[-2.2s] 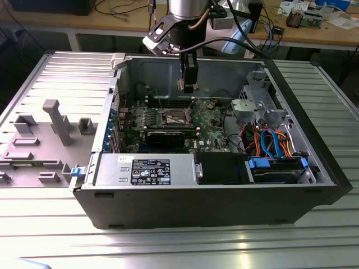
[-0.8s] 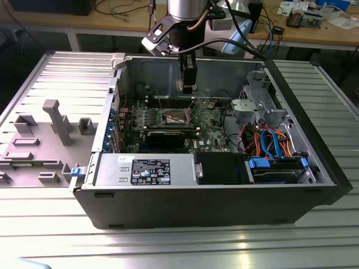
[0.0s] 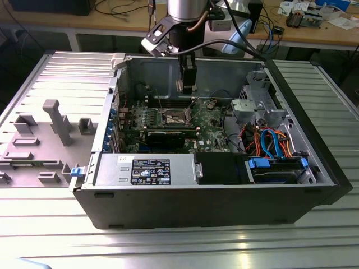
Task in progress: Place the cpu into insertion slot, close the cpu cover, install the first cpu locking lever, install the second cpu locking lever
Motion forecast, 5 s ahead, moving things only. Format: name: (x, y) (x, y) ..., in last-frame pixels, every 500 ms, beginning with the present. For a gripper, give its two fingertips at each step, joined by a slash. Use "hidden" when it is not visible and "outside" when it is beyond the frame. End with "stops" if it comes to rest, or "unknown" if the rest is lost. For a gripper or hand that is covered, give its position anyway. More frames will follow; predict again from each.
square cpu chip: (186, 86) (186, 87) (185, 87) (185, 87) (185, 87) (184, 88) (184, 89) (184, 91) stops
gripper: (187, 94)/(185, 83) (187, 94)/(185, 83) (186, 94)/(184, 83) (186, 94)/(184, 83) (185, 95)/(183, 84) (185, 95)/(183, 84) (185, 95)/(183, 84) (185, 98)/(183, 87) stops

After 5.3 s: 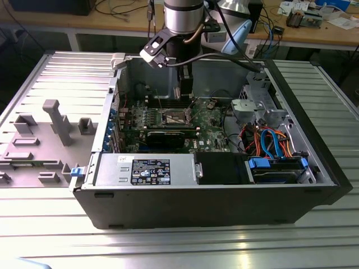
square cpu chip: (184, 94) (184, 95) (183, 97) (183, 99) (182, 100) (182, 100) (182, 101) (181, 102) (180, 102) (180, 103) (179, 105)
gripper: (184, 101)/(182, 90) (184, 101)/(182, 90) (184, 101)/(182, 90) (184, 101)/(182, 90) (183, 107)/(181, 96) (183, 107)/(181, 96) (182, 108)/(181, 97) (182, 108)/(180, 97) (181, 109)/(180, 98) (180, 110)/(179, 99) (179, 112)/(178, 101)

